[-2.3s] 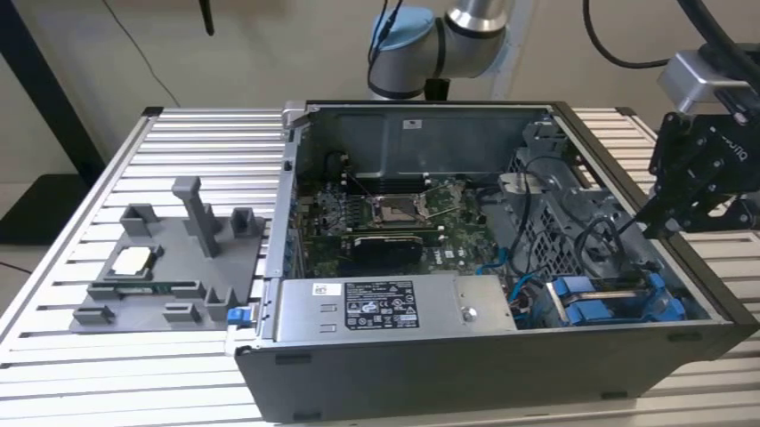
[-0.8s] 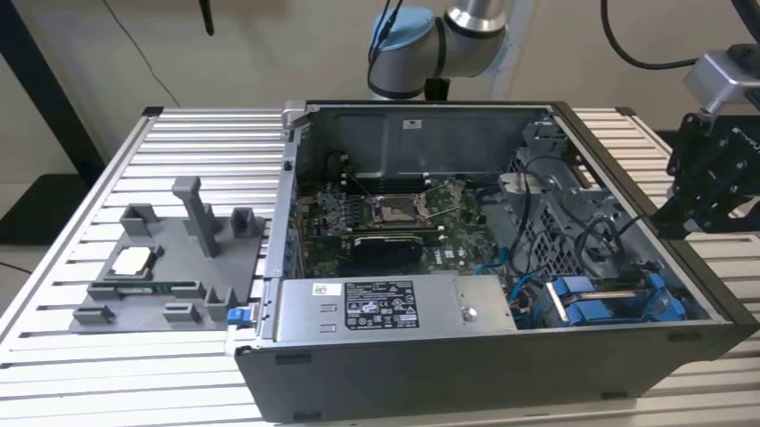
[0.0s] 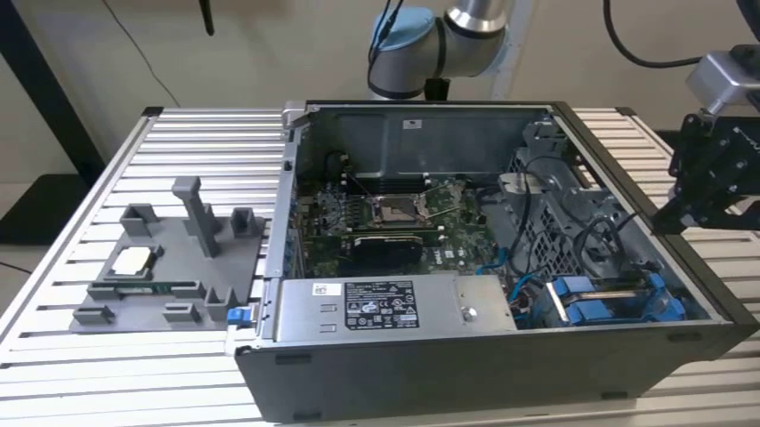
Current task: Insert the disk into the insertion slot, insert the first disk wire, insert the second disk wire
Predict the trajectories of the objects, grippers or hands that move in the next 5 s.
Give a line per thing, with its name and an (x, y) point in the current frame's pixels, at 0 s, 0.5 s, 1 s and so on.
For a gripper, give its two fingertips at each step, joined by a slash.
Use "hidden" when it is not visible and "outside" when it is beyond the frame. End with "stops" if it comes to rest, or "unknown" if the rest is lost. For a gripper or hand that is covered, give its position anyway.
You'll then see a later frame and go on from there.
black disk cable with connector: (619, 228) (619, 227) (619, 227) (617, 226) (614, 226) (606, 225) (599, 224) (591, 223) (583, 222) (579, 223) (577, 225)
gripper: (664, 222)/(668, 229) (664, 223)/(667, 228) (664, 223)/(667, 228) (664, 223)/(667, 228) (658, 223)/(660, 228) (642, 223)/(645, 228) (633, 223)/(636, 228) (626, 221)/(628, 226) (613, 221)/(615, 226) (605, 223)/(607, 228) (605, 230)/(607, 235)

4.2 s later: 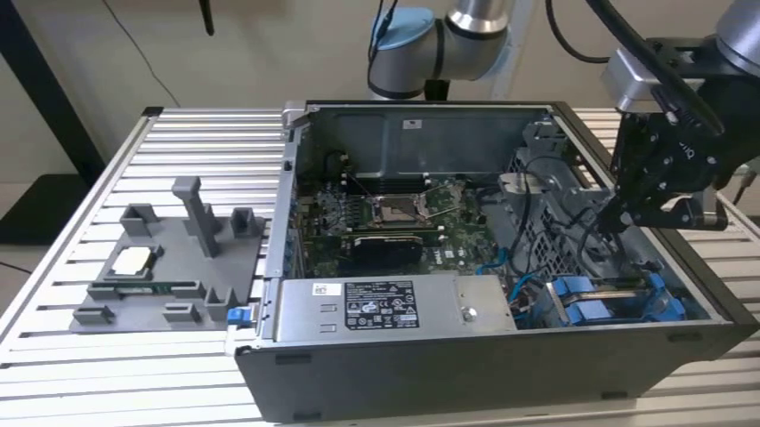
gripper: (608, 222)/(610, 227) (604, 225)/(607, 230) (605, 233)/(608, 238) (605, 234)/(608, 239) (605, 234)/(607, 239) (603, 237)/(606, 242) (602, 240)/(605, 245) (602, 240)/(605, 245) (602, 241)/(604, 246) (601, 243)/(603, 248) (604, 255)/(607, 260)

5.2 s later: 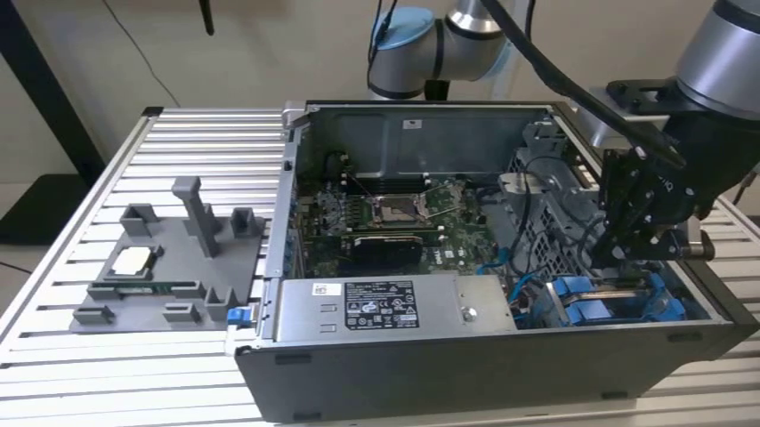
gripper: (604, 257)/(606, 262) (604, 260)/(607, 265) (609, 261)/(612, 266) (610, 261)/(613, 266) (610, 261)/(613, 267) (613, 264)/(616, 269) stops

